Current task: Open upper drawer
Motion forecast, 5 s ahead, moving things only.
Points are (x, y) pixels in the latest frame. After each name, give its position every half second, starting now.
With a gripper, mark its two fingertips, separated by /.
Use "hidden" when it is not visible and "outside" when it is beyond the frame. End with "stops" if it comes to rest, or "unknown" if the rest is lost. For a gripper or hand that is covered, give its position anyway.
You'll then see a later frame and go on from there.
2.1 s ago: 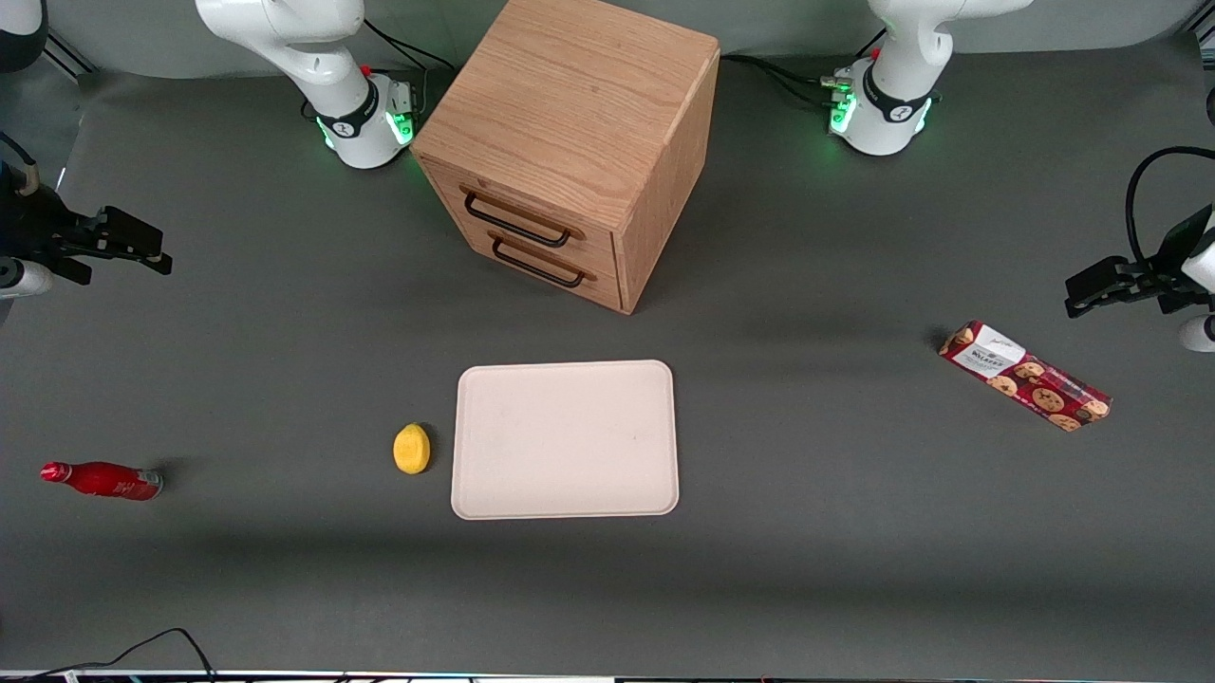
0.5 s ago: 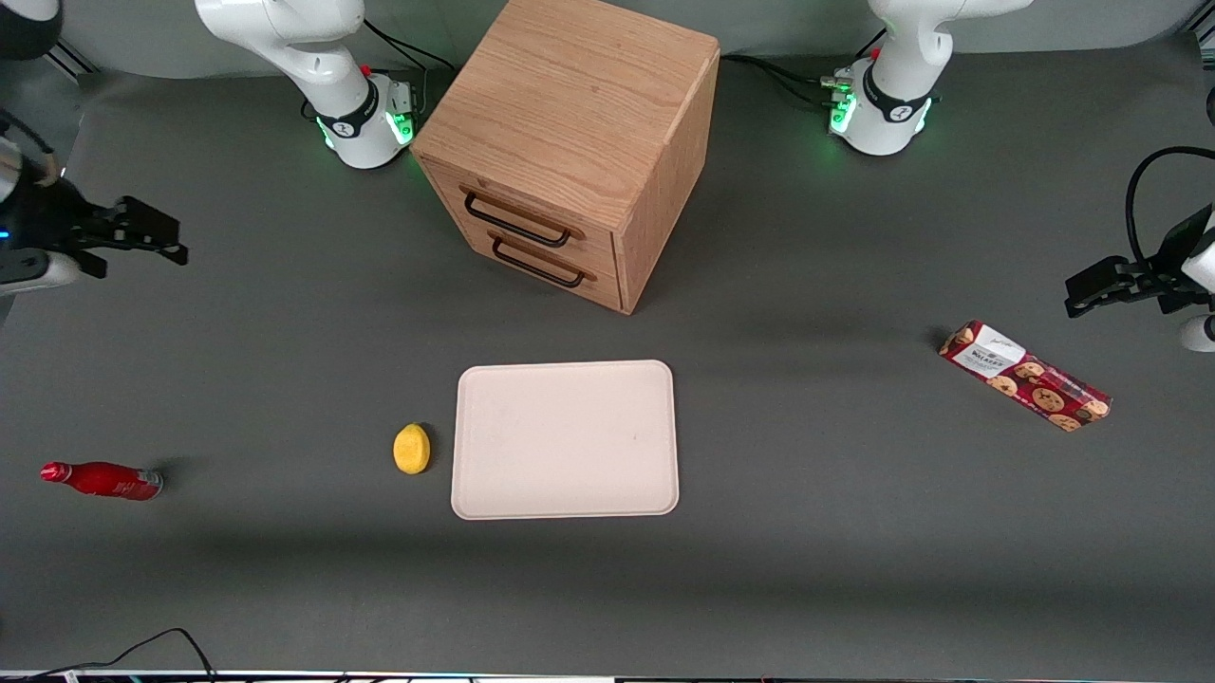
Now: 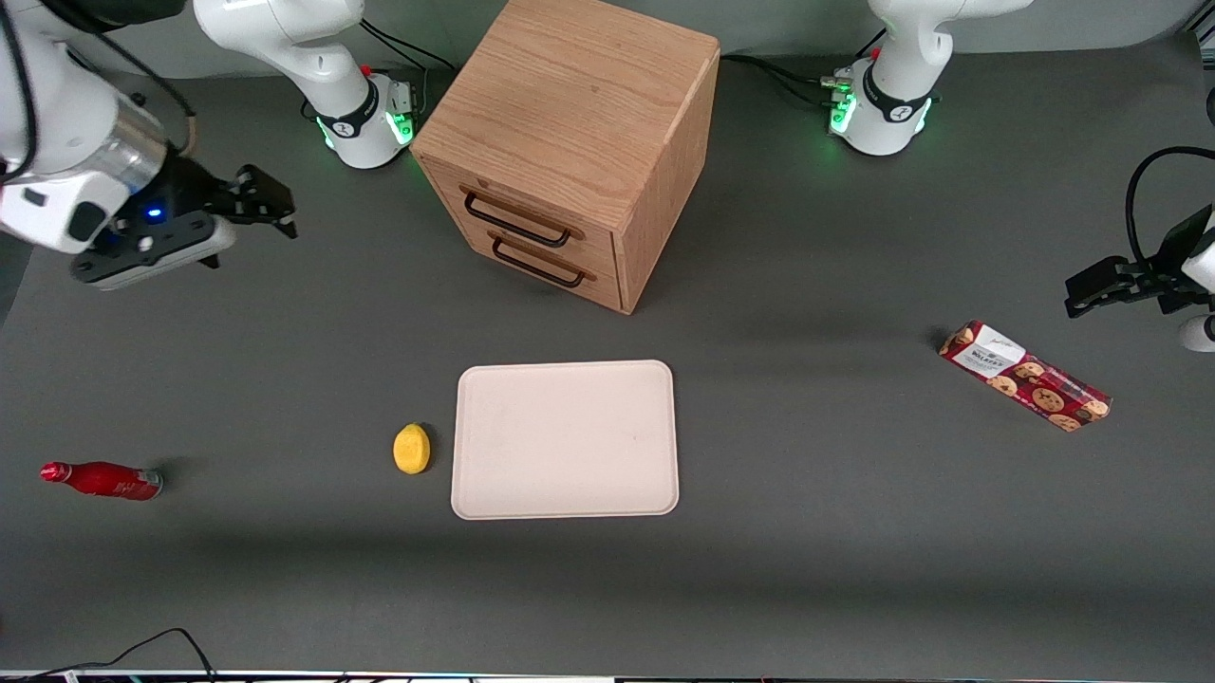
wooden upper drawer with black handle: (560, 150) (560, 150) (560, 150) (560, 150) (560, 150) (560, 150) (560, 150) (560, 150) (560, 152) (556, 158) (547, 172)
gripper: (221, 260)/(293, 232) (310, 242)/(373, 204) (401, 239)/(450, 190) (423, 267)/(465, 219) (457, 263)/(494, 215) (476, 267)/(512, 220) (487, 266)/(521, 220) (489, 265)/(523, 219) (483, 268)/(517, 224) (484, 277)/(518, 233) (475, 294)/(510, 252)

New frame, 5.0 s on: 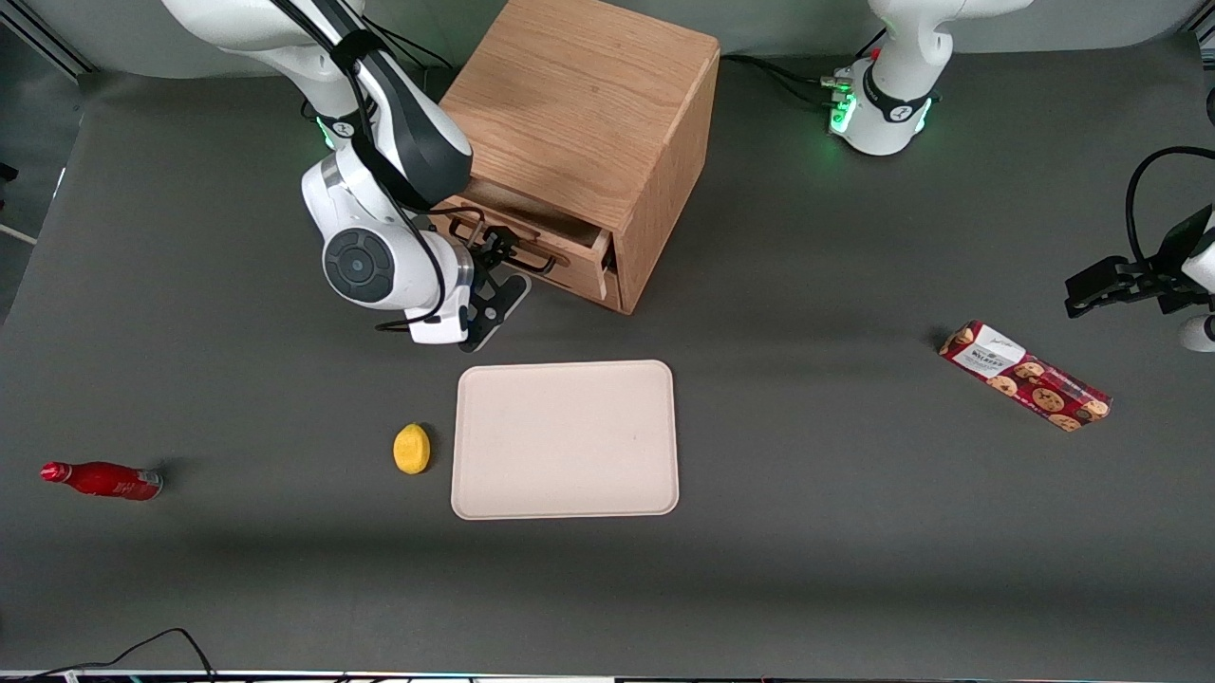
wooden upper drawer with black handle: (547, 173) (539, 186) (532, 199) (523, 215) (515, 230) (508, 242) (502, 251) (494, 264) (486, 278) stops
gripper: (474, 295)/(510, 252) (458, 308)/(495, 266) (451, 320)/(487, 277) (432, 338)/(469, 296) (421, 355)/(458, 312) (411, 369)/(449, 327) (409, 379)/(447, 336) (395, 394)/(434, 352) (386, 409)/(425, 367) (380, 413)/(418, 371) (378, 418)/(416, 374)

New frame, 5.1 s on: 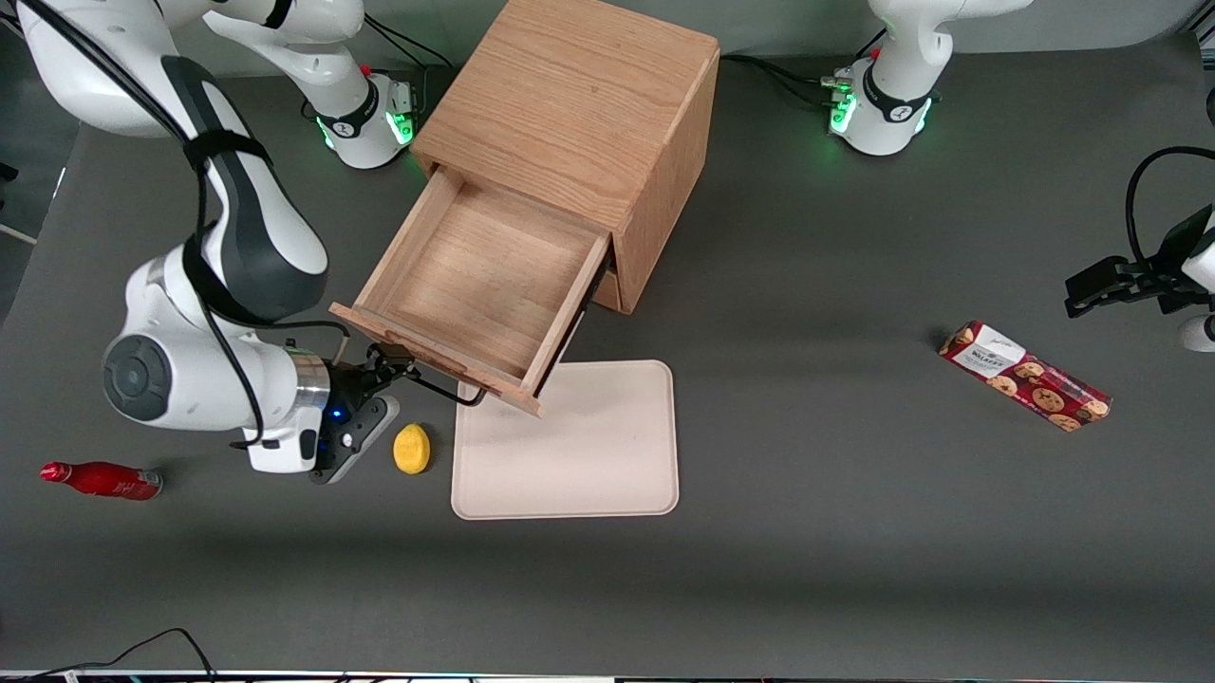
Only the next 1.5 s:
gripper: (374, 420)/(414, 374) (294, 384)/(345, 334) (201, 313)/(270, 290) (126, 266)/(196, 257)

